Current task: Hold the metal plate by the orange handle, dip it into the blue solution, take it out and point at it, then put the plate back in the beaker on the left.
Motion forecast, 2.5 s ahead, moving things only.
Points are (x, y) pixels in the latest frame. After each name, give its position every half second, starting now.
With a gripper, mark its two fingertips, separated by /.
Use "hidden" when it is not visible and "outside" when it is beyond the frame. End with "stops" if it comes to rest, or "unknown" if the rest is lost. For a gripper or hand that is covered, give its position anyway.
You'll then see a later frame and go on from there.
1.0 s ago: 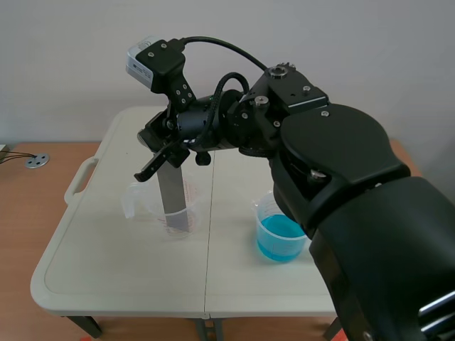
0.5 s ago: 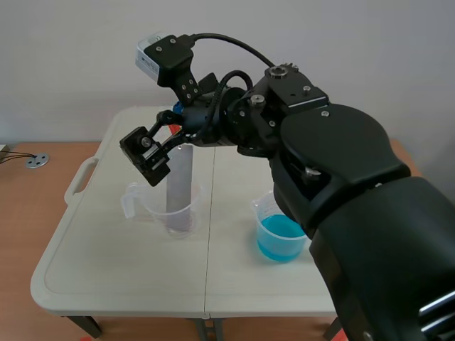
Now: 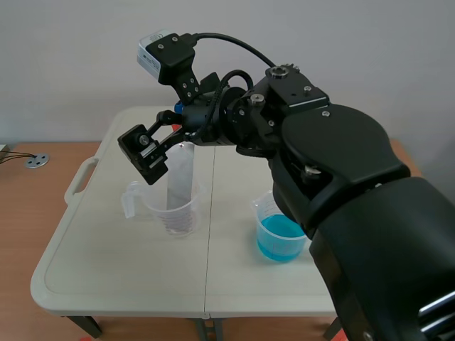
robot's left gripper: outside outside outside/(40, 216) (45, 161)/(108, 197) (53, 144)/(116, 180) (53, 144)/(116, 180)
robot's right gripper: (123, 149)/(171, 113) (147, 119)/(199, 82) (228, 123)/(282, 86) (289, 152)/(346, 115) (289, 161)/(346, 124) (289, 159)/(346, 122)

